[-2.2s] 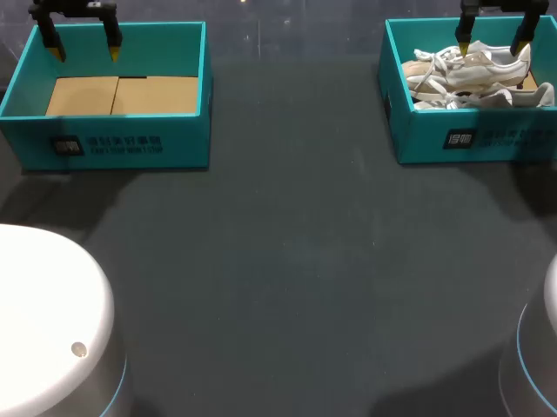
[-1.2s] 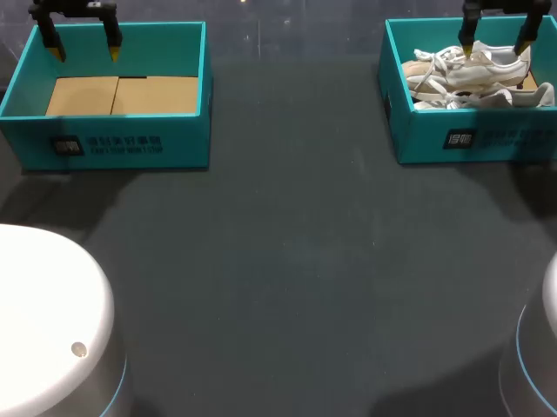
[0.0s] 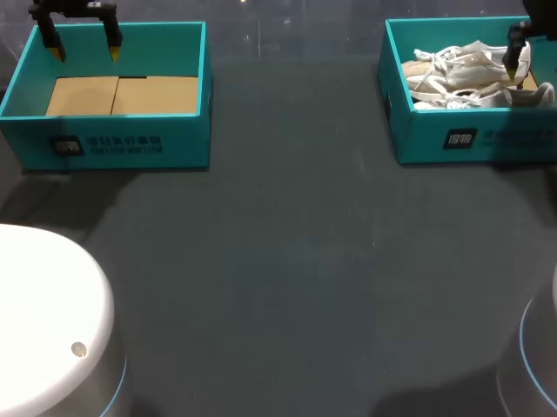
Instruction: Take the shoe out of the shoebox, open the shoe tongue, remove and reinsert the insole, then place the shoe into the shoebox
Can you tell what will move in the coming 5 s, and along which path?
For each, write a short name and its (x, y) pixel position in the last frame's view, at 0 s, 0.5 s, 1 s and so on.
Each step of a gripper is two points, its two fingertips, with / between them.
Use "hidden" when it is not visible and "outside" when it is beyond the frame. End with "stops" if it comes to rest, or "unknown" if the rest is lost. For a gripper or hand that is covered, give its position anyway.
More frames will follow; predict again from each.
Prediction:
white sneaker: (484, 108) (484, 108) (484, 108) (484, 108) (484, 108) (484, 108) (484, 108) (484, 105) (486, 94) (488, 82) (491, 68)
robot's right gripper: (510, 79)/(554, 73) (520, 88)/(553, 84) (524, 95)/outside (526, 99)/outside (528, 102)/outside (526, 109)/outside (526, 114)/outside (539, 112)/(549, 111) (542, 107)/(552, 106) (551, 96)/(555, 96) outside

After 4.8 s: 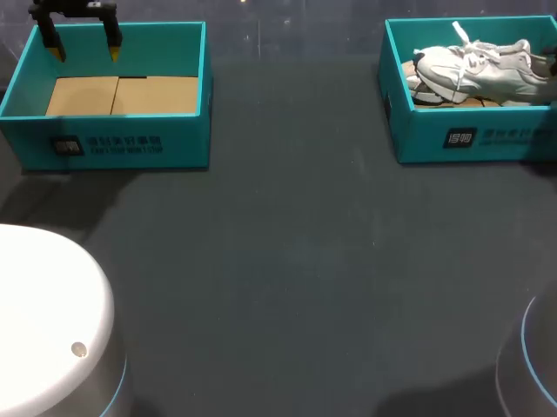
white sneaker: (489, 75) (493, 58) (501, 38) (497, 37) (482, 61) (465, 81) (449, 95) (424, 133) (398, 172) (353, 217) (329, 238)
robot's right gripper: (555, 86)/outside outside outside outside outside outside (533, 91)/(542, 88) (492, 161)/(500, 159) (492, 162)/(501, 160) (444, 205)/(452, 203) (420, 219)/(428, 216)

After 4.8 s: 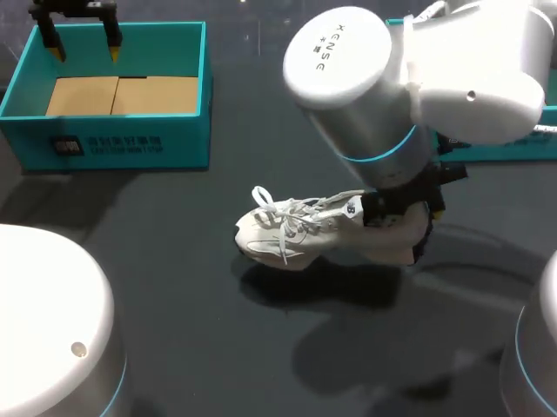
white sneaker: (333, 231) (322, 249) (313, 259) (305, 269) (308, 270) (310, 270) stops
robot's right gripper: (424, 218)/(431, 216) (411, 230)/(419, 227) (390, 247)/(397, 245) (387, 253)/(394, 250) (390, 254)/(397, 252) (392, 257)/(399, 255) (394, 259)/(400, 257) (381, 259)/(406, 252) (365, 240)/(414, 226) (381, 235)/(425, 219) (416, 220)/(449, 196)

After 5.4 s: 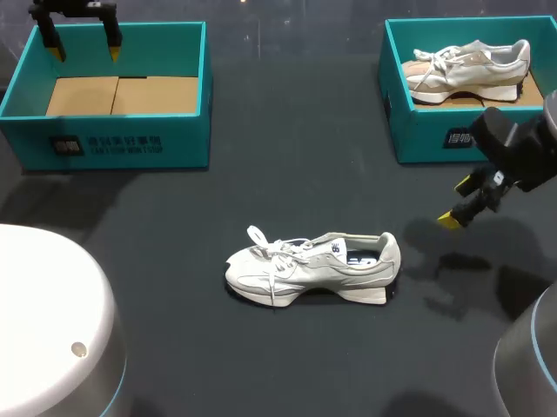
robot's right gripper: (441, 225)/(456, 196) (455, 234)/(466, 201) (498, 237)/(491, 198) (498, 244)/(489, 204) (504, 260)/(493, 219) (502, 266)/(490, 224) (491, 276)/(483, 237) (482, 277)/(476, 238) (463, 280)/(458, 241) (442, 278)/(440, 240) (422, 286)/(422, 246)

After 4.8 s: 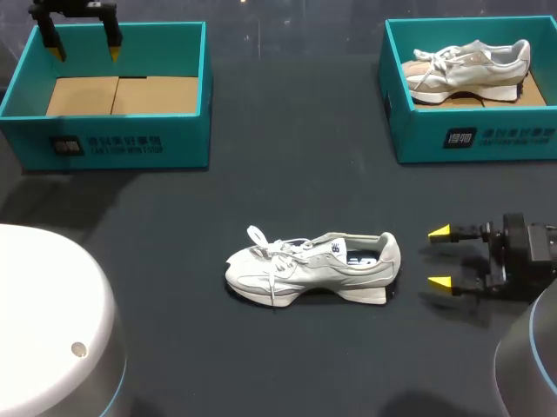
robot's right gripper: (430, 281)/(430, 242) (413, 289)/(415, 249) (403, 291)/(405, 251) (394, 289)/(396, 249) (387, 292)/(388, 252) (378, 292)/(379, 251) (371, 294)/(371, 253) (364, 294)/(364, 254) (361, 292)/(361, 256) stops

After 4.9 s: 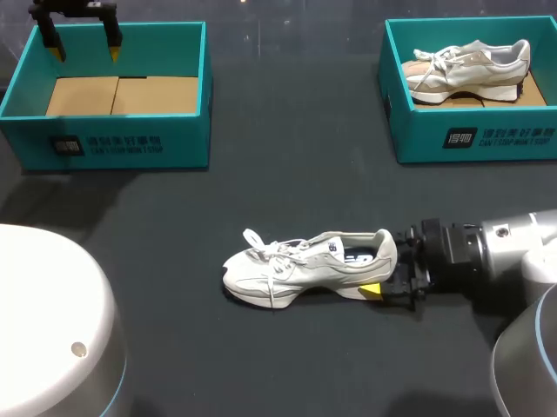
robot's left gripper: (67, 59)/(113, 59) (69, 61)/(115, 60) (104, 92)/(154, 91) (123, 114)/(175, 113) (147, 140)/(200, 140) (187, 173)/(241, 177) (196, 176)/(250, 180) (237, 193)/(291, 198) (255, 193)/(309, 200) (273, 206)/(325, 214) (295, 219)/(345, 228)

